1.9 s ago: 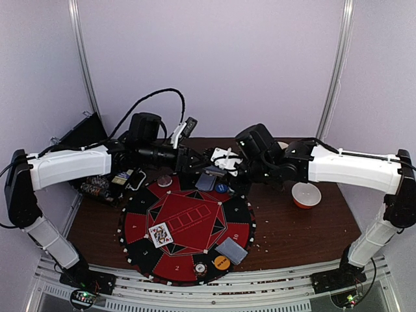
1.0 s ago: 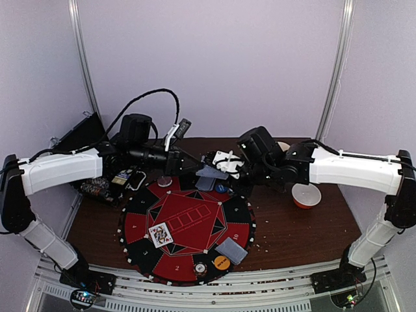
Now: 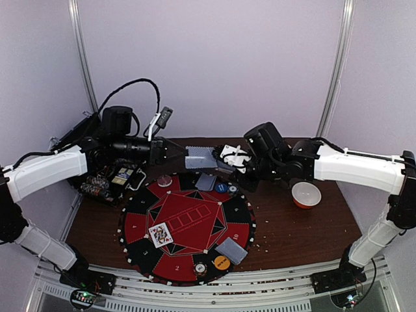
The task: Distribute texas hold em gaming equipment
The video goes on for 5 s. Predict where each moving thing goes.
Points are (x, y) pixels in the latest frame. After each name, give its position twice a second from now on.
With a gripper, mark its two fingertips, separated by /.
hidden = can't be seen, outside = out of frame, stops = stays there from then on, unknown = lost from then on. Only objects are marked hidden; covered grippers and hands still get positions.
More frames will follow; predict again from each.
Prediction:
deck of blue-backed cards: (227, 166) (236, 161) (238, 160) (238, 159) (240, 160) (240, 160) (240, 161) (239, 161) (231, 165) (218, 170) (217, 171)
diamonds number card: (201, 157) (164, 156) hidden (177, 227) (177, 228) (176, 228) stops
left gripper: (188, 151)/(188, 154) (160, 156)/(160, 159) (174, 207)/(175, 210) (173, 221)/(174, 224) (173, 223)/(175, 226) (172, 223)/(174, 226) (169, 219)/(179, 227) (185, 204)/(193, 208) (201, 153)/(200, 158) (208, 153)/(207, 160) (213, 162)/(210, 169)
right gripper: (216, 152)/(224, 169) (228, 147)/(234, 164) (229, 146)/(235, 163) (229, 145)/(236, 162) (230, 145)/(237, 162) (231, 146)/(237, 163) (231, 146)/(237, 163) (230, 147)/(237, 164) (222, 150)/(228, 167) (209, 155)/(215, 173) (208, 156)/(214, 174)

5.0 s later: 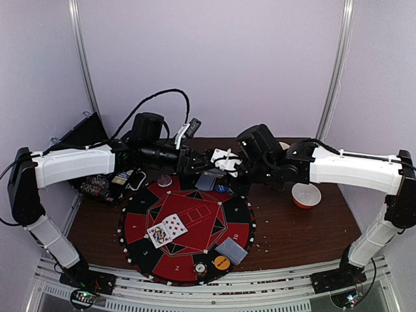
deck of blue-backed cards: (217, 171) (217, 171) (218, 171) (234, 163) (239, 160) (242, 159) (244, 157) (244, 157) (244, 157) (245, 158) (233, 166)
red face card: (216, 170) (214, 169) (210, 168) (187, 156) (179, 175) (182, 201) (185, 222) (187, 221) (190, 221) stops
left gripper: (213, 162)/(211, 169) (209, 163)/(208, 166) (203, 159)/(202, 162) (178, 150)/(178, 152) (173, 169)/(172, 172) (175, 196)/(176, 199) (178, 218)/(180, 221) (181, 217)/(186, 222) (184, 217)/(191, 223) (193, 213)/(204, 214) (197, 159)/(195, 164)
right gripper: (208, 156)/(214, 174) (208, 156)/(214, 174) (209, 156)/(216, 173) (225, 149)/(231, 166) (231, 146)/(236, 163) (234, 144)/(239, 161) (236, 143)/(241, 160) (236, 143)/(241, 160) (237, 143)/(242, 160) (238, 143)/(243, 160) (224, 152)/(230, 168)

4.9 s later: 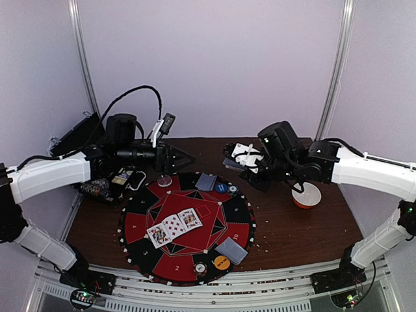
deck of blue-backed cards: (235, 164) (222, 173) (214, 178) (216, 176) (230, 169) (241, 164) (247, 161) stops
blue-backed playing card: hidden hidden (212, 176) (209, 173) (202, 167) (201, 189) (203, 208) (206, 216) stops
left gripper: (196, 159)/(194, 163) (203, 164)/(201, 170) (206, 167)/(204, 173) (201, 165)/(201, 168) (194, 162)/(193, 164) (195, 181)/(193, 183) (200, 199)/(197, 201) (204, 208)/(201, 210) (204, 207)/(200, 208) (206, 207)/(200, 208) (206, 203)/(199, 203)
right gripper: (226, 151)/(232, 167) (213, 159)/(219, 175) (204, 163)/(211, 180) (207, 162)/(214, 178) (222, 156)/(227, 172) (234, 150)/(239, 166) (240, 147)/(244, 163) stops

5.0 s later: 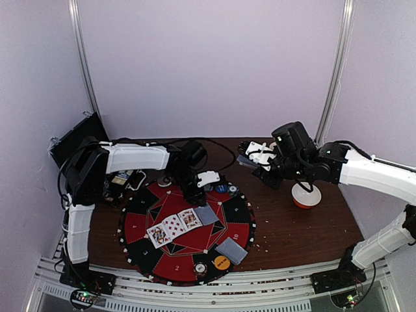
deck of blue-backed cards: (248, 161) (245, 164) (237, 166) (233, 167) (236, 166) (241, 164) (248, 162) (249, 161) (247, 160) (246, 161) (237, 167)
blue-backed playing card: hidden hidden (232, 166) (232, 165) (230, 160) (226, 154) (220, 148) (221, 146) (221, 149) (221, 151) (219, 158)
blue-backed playing card: hidden hidden hidden hidden (229, 160) (226, 156) (220, 150) (221, 150) (221, 158) (220, 161) (216, 167)
left gripper: (205, 204)/(198, 205) (213, 149)/(210, 153) (225, 154)/(222, 159) (230, 159)/(229, 162) (225, 156)/(223, 159) (217, 151)/(216, 153) (208, 143)/(208, 146) (209, 143)/(209, 146) (211, 151)/(210, 154) (210, 154)/(210, 157) (208, 158)/(207, 161)
right gripper: (240, 148)/(245, 164) (237, 150)/(242, 167) (230, 152)/(234, 169) (226, 153)/(231, 170) (228, 153)/(233, 169) (232, 151)/(238, 167) (239, 148)/(245, 165) (240, 147)/(246, 163) (237, 145)/(244, 163) (234, 145)/(242, 164) (226, 153)/(234, 170)

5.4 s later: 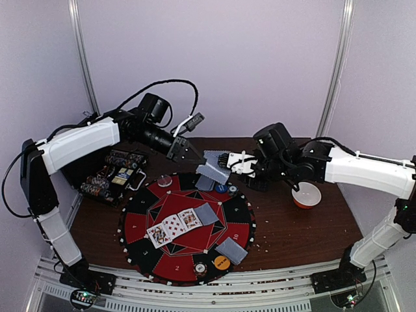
deck of blue-backed cards: (230, 172) (229, 173) (228, 175) (229, 176) (231, 178) (237, 188) (243, 201) (245, 212) (250, 213) stops
blue-backed playing card: (216, 163) (219, 165) (221, 167) (222, 169) (224, 171) (220, 177) (215, 185) (210, 187) (215, 195) (220, 201) (223, 202)
blue-backed playing card: (214, 171) (216, 173) (218, 175) (219, 176) (221, 178) (215, 194) (208, 215) stops
left gripper: (207, 161)/(205, 163) (210, 162)/(208, 165) (213, 164)/(210, 167) (214, 166)/(212, 169) (216, 168)/(214, 171) (213, 173)/(211, 176) (209, 178)/(207, 182) (203, 181)/(201, 184) (209, 187)/(207, 190) (216, 193)/(213, 196) (219, 192)/(214, 195)
right gripper: (220, 160)/(228, 175) (219, 161)/(226, 176) (218, 162)/(226, 177) (219, 163)/(227, 179) (221, 165)/(228, 181) (227, 175)/(234, 191) (234, 188)/(241, 203) (236, 199)/(243, 214) (241, 200)/(248, 215) stops

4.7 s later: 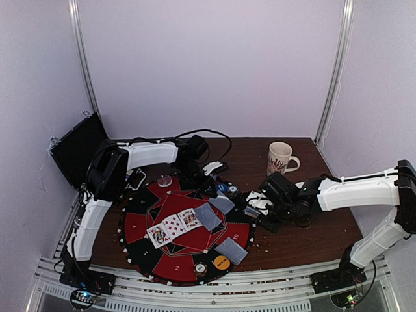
deck of blue-backed cards: (253, 211) (252, 211) (252, 211) (252, 211) (250, 213) (248, 217) (248, 218) (248, 217) (251, 219) (254, 220) (256, 222)
left gripper: (217, 195)/(214, 197) (217, 193)/(212, 196) (205, 202)/(201, 204) (203, 207)/(199, 208) (201, 211)/(196, 213) (202, 213)/(197, 215) (202, 215)/(197, 216) (202, 215)/(198, 216) (202, 216)/(197, 216) (201, 215)/(197, 216) (199, 210)/(194, 211)
right gripper: (244, 199)/(251, 214) (242, 198)/(250, 213) (242, 198)/(250, 213) (242, 198)/(250, 213) (240, 200)/(248, 215) (238, 205)/(246, 219) (238, 206)/(246, 220) (237, 206)/(246, 219) (239, 207)/(250, 223) (238, 206)/(250, 225) (229, 204)/(237, 221)

